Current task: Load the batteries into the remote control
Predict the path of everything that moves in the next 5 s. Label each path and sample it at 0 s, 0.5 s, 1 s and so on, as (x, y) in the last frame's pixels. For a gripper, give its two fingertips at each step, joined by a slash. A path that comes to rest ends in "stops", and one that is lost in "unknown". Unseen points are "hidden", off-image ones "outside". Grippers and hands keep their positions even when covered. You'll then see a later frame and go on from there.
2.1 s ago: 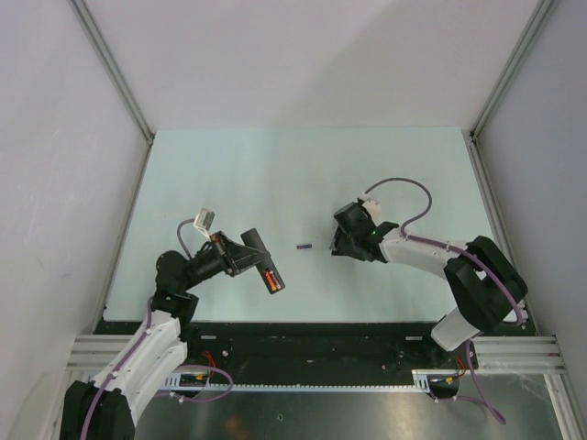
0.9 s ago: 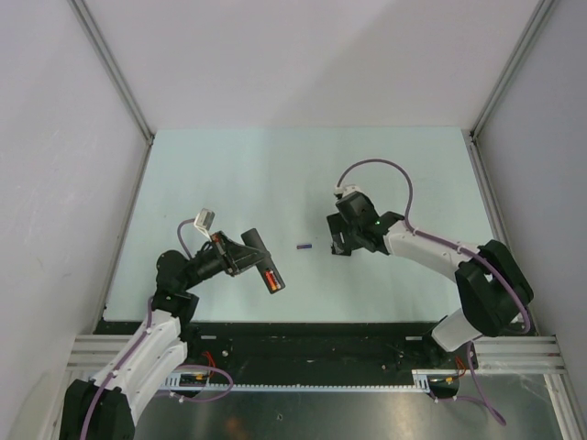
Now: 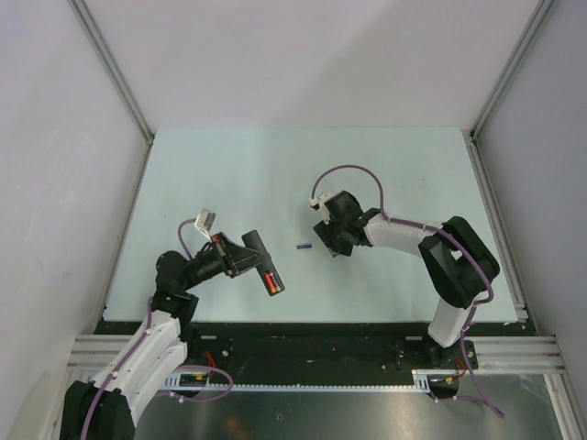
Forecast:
black remote control: (263, 263) (263, 263) (264, 260) (265, 260) (265, 259) (269, 248) (281, 235) (297, 232) (306, 231) stops
robot's left gripper: (269, 254)/(269, 253) (269, 253)/(269, 253) (270, 251)/(270, 251) (270, 251)/(270, 250) (271, 250)/(271, 250) (274, 240)/(275, 239) (287, 228)/(287, 227) (304, 225)/(304, 224) (312, 223)/(313, 222) stops
robot's right gripper: (331, 250)/(345, 239) (327, 246)/(341, 243) (325, 259)/(344, 254) (329, 262)/(342, 257) (335, 264)/(346, 260) (342, 260)/(353, 256) (327, 251)/(339, 245) (320, 258)/(332, 252) stops

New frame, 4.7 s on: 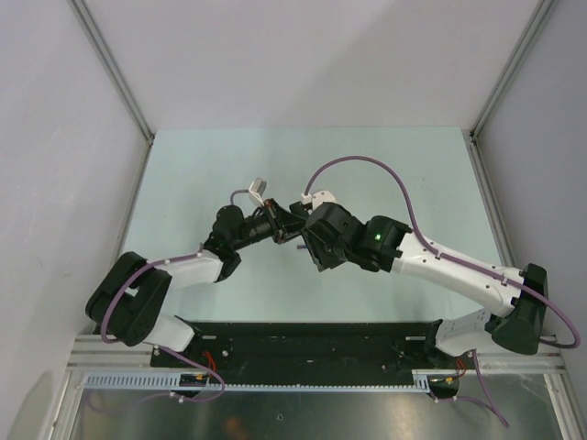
robot's right gripper: (316, 259)/(327, 253) (316, 259)/(328, 252) (315, 259)/(329, 251) (313, 258)/(333, 247) (313, 245)/(339, 235) (323, 237)/(341, 239) (317, 242)/(328, 244) (313, 249)/(322, 250) (313, 250)/(317, 251) stops

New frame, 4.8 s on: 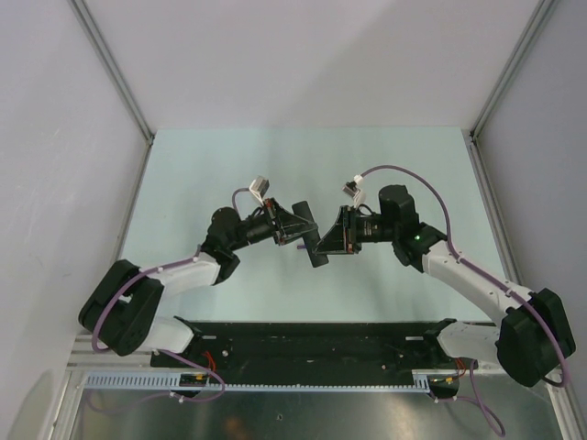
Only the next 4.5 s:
black remote control: (310, 234) (311, 235) (311, 236) (313, 238) (315, 240) (307, 224) (290, 192) (246, 229) (251, 235) (253, 236)
black battery cover: (317, 254) (318, 255) (319, 256) (321, 258) (323, 261) (314, 244) (295, 211) (245, 243) (248, 249) (254, 249)
robot's left gripper: (318, 226)/(318, 225) (319, 227)/(319, 226) (319, 229)/(319, 228) (322, 232)/(322, 231) (321, 232)/(321, 231) (321, 239)/(321, 238) (294, 187)/(296, 186) (242, 225)/(244, 225) (248, 229)/(251, 230) (244, 222)/(263, 224)
robot's right gripper: (313, 249)/(315, 250) (314, 249)/(316, 250) (315, 250)/(316, 251) (316, 252)/(317, 253) (315, 251)/(316, 252) (323, 229)/(329, 231) (341, 236)/(356, 235) (352, 239)/(372, 238) (360, 239)/(381, 238) (363, 240)/(384, 239)

